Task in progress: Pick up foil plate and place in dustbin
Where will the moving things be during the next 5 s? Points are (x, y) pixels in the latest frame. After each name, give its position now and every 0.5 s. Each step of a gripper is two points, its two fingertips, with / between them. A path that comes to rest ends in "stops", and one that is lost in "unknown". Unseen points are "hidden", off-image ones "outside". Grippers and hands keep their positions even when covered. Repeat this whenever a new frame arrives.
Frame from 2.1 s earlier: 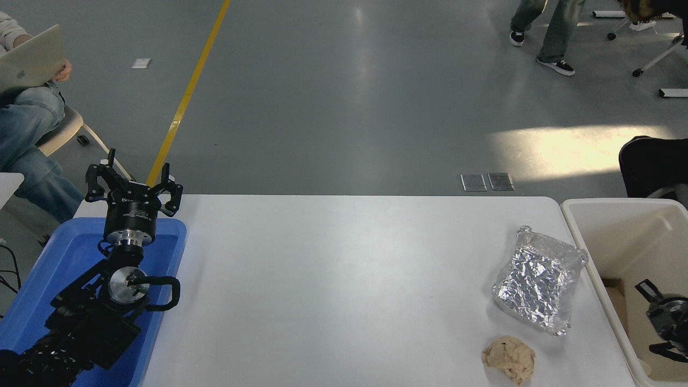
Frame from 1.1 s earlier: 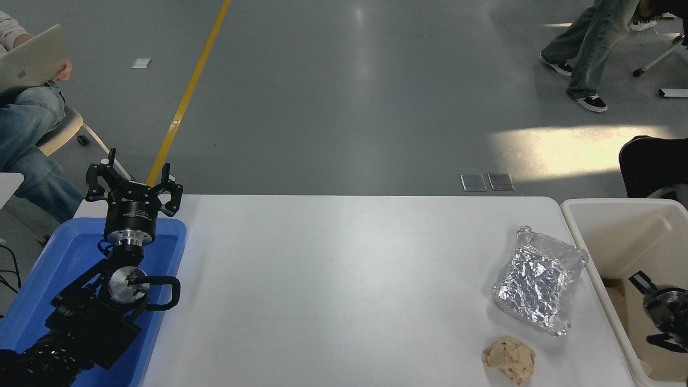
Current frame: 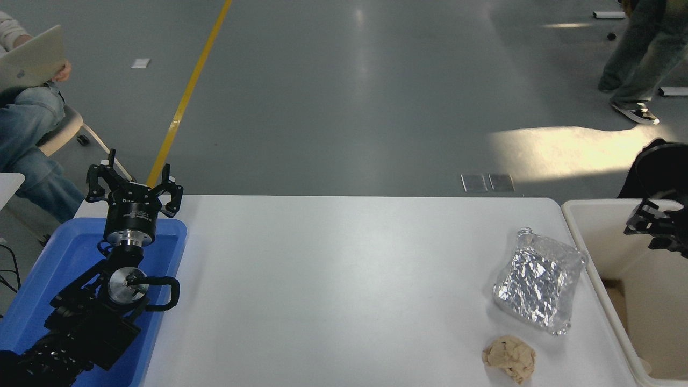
crumpled foil plate: (540, 281) (540, 281) (540, 281) (540, 281) (540, 281) (540, 281) (540, 281) (540, 281) (540, 280) (538, 278) (537, 260)
robot's right gripper: (624, 221)/(669, 248) (593, 154)/(648, 176) (565, 78)/(630, 101) (561, 79)/(627, 98) (568, 128)/(627, 147) (571, 201)/(620, 222) (573, 264)/(618, 286) (558, 292)/(598, 312) (558, 296)/(572, 302) (562, 298)/(562, 298) (564, 281)/(564, 281)

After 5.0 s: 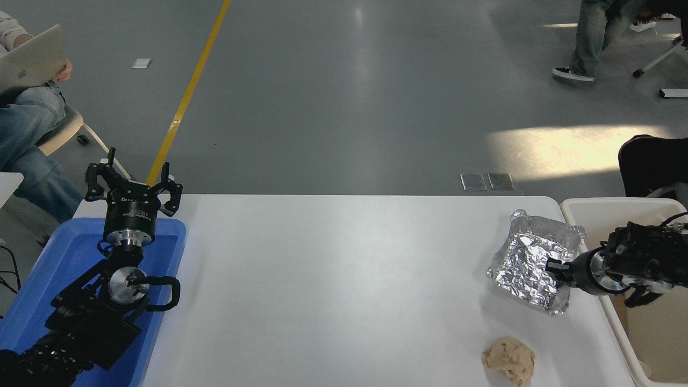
crumpled foil plate: (536, 261) (568, 217) (589, 142) (603, 127) (620, 165) (635, 205) (639, 240) (643, 259) hidden hidden hidden
robot's right gripper: (563, 281)/(563, 281) (600, 241)/(600, 241) (624, 168)/(624, 168) (642, 146)/(642, 146) (658, 183)/(658, 183) (663, 232)/(663, 232) (671, 263)/(671, 263) (658, 272)/outside (661, 266)/outside (634, 250)/(679, 281) (614, 185)/(664, 213)

